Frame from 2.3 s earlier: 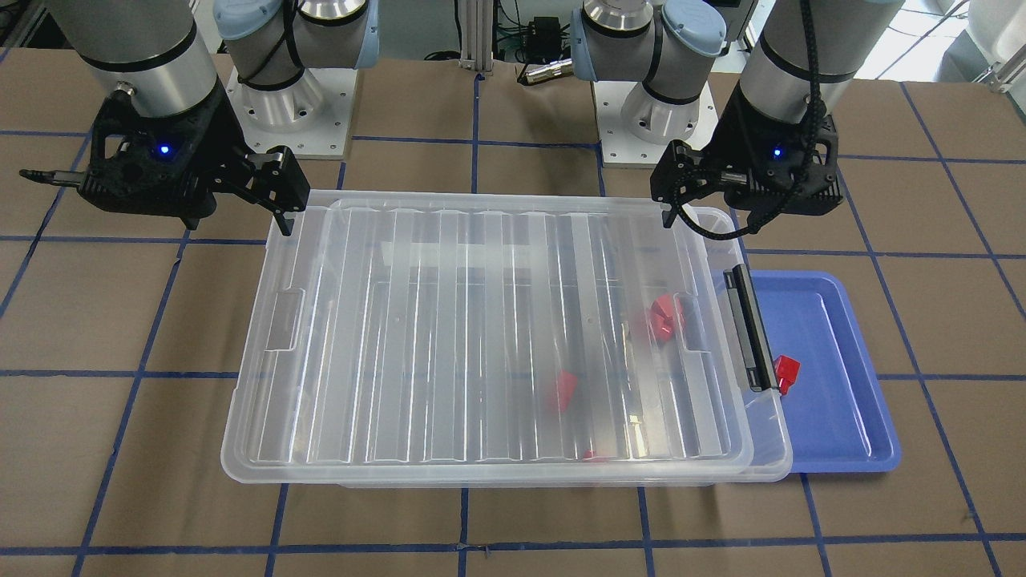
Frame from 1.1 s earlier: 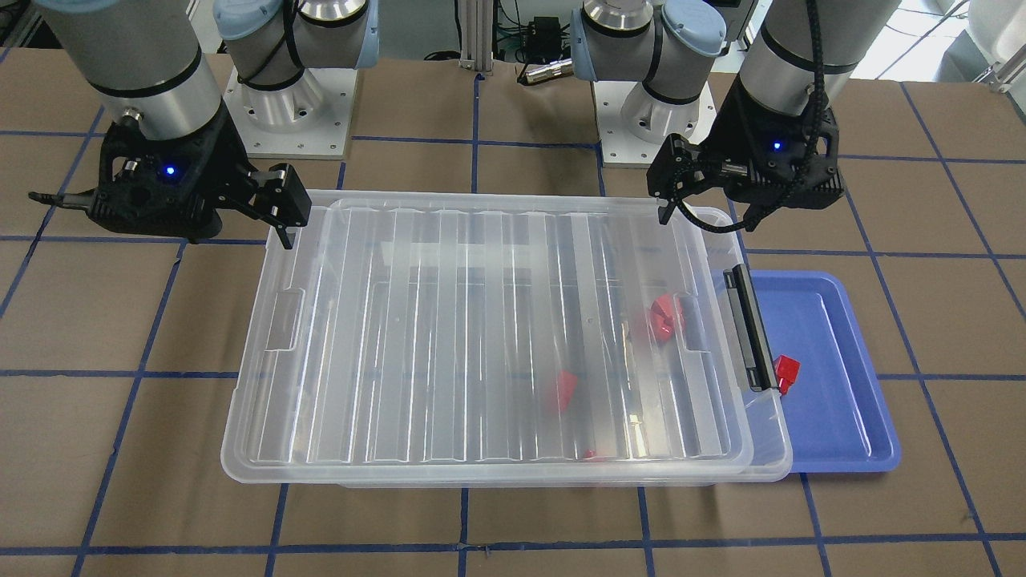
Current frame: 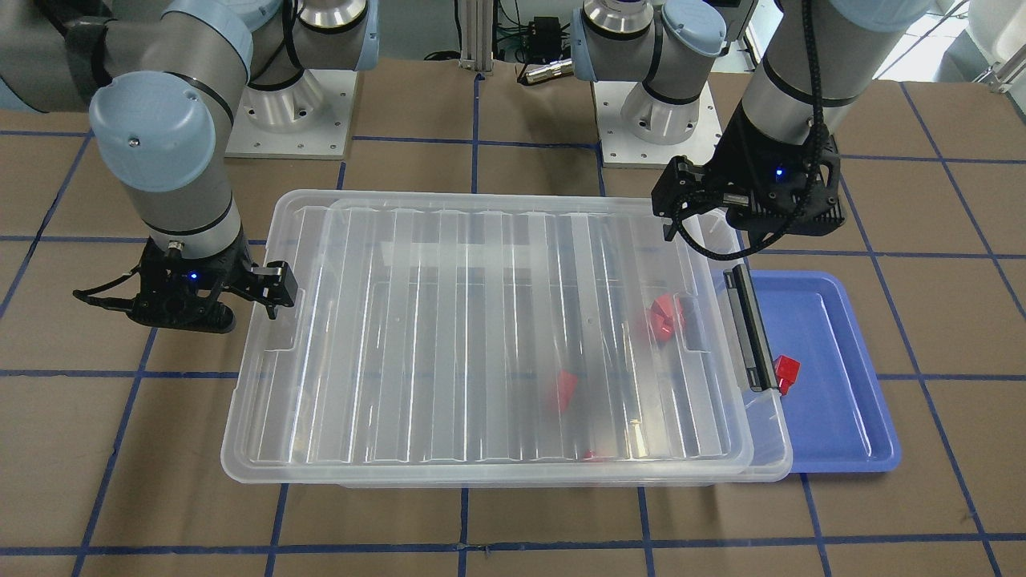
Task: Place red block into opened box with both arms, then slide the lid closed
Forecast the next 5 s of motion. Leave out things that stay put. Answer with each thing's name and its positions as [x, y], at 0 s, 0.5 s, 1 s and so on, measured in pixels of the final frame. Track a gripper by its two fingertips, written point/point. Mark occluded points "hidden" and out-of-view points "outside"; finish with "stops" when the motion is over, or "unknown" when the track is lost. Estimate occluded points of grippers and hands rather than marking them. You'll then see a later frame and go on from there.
clear plastic lid: [491, 332] [441, 331] [392, 331] [364, 330] stops
red block: [786, 373] [786, 373] [786, 373] [786, 373] [786, 373] [786, 373] [787, 374] [806, 380] [825, 387] [806, 374] [778, 357]
robot's left gripper: [747, 241]/[670, 235] [742, 238]/[666, 233] [745, 229]/[670, 225] [817, 256]/[758, 248] [880, 335]/[830, 323] [864, 369]/[815, 354] [829, 388]/[777, 370] [804, 381]/[760, 367] [817, 384]/[796, 379] [875, 367]/[852, 360] [802, 342]/[777, 338]
robot's right gripper: [270, 311]/[194, 303] [241, 313]/[165, 303] [170, 315]/[93, 296] [136, 315]/[61, 291] [136, 317]/[57, 294] [240, 282]/[155, 270] [275, 247]/[192, 238] [277, 239]/[194, 231] stops

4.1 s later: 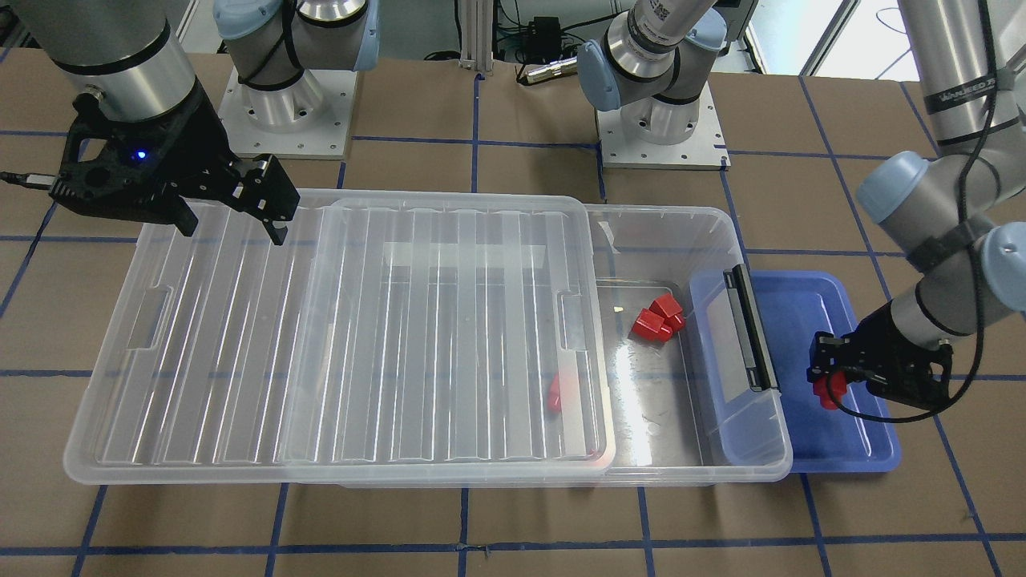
red block: [829, 388] [800, 371] [772, 354] [743, 342] [713, 352] [682, 362] [652, 372] stops
robot's left gripper: [831, 384]/[810, 378] [874, 362]/[851, 355] [778, 336]/[752, 333] [706, 339]/[681, 338] [674, 352]/[652, 353] [656, 354]/[634, 354] [657, 364]/[635, 364] [671, 372]/[633, 373] [717, 356]/[650, 358] [711, 295]/[636, 293] [731, 247]/[650, 243]
robot's right gripper: [278, 237]/[196, 229] [278, 235]/[195, 227] [279, 235]/[196, 227] [279, 234]/[195, 227] [280, 234]/[196, 227] [280, 234]/[196, 226] [280, 234]/[196, 226] [279, 233]/[195, 225] [279, 234]/[196, 226] [279, 234]/[196, 227] [246, 243]/[162, 233]

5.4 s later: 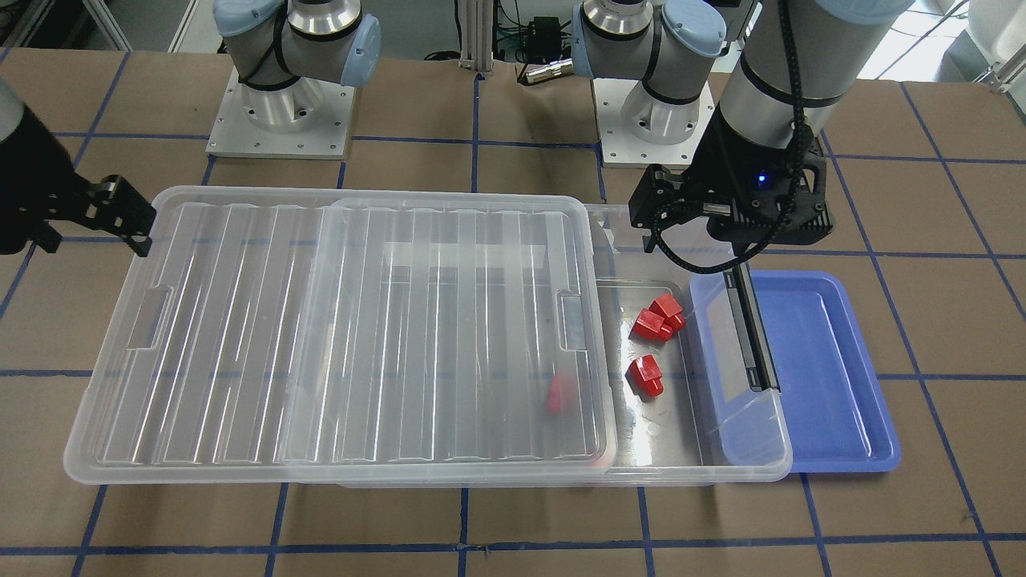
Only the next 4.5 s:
clear plastic lid: [356, 330] [356, 330] [357, 330] [389, 333] [442, 333] [497, 333] [518, 333] stops
robot's right gripper: [147, 249]/[62, 244] [88, 278]/[11, 274] [110, 284]/[38, 279] [157, 293]/[86, 290] [235, 298]/[164, 295] [276, 296]/[205, 292] [254, 275]/[174, 271] [270, 190]/[181, 188] [275, 203]/[186, 198] [273, 214]/[184, 206]

